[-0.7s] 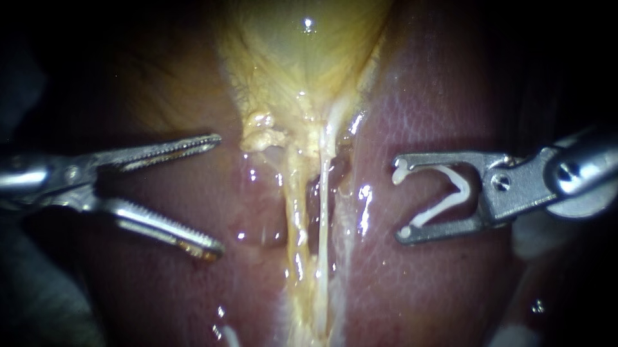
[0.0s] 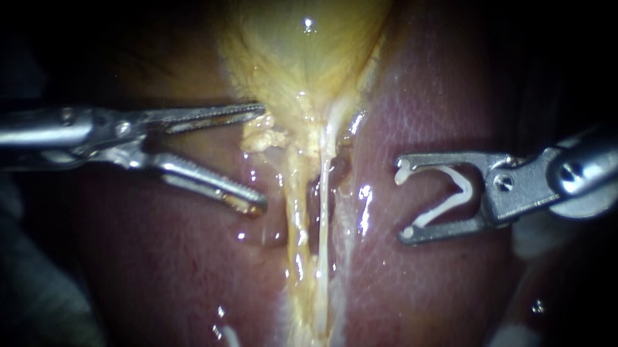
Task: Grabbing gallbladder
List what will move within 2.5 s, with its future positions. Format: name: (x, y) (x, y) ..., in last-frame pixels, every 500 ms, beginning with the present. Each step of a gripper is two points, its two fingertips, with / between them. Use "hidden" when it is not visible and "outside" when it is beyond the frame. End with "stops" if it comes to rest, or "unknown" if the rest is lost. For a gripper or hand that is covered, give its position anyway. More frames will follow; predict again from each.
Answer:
left gripper: (265, 108)/(266, 207) (274, 100)/(281, 182) (276, 105)/(280, 162) (280, 119)/(280, 135) (273, 108)/(271, 123) (248, 94)/(246, 109)

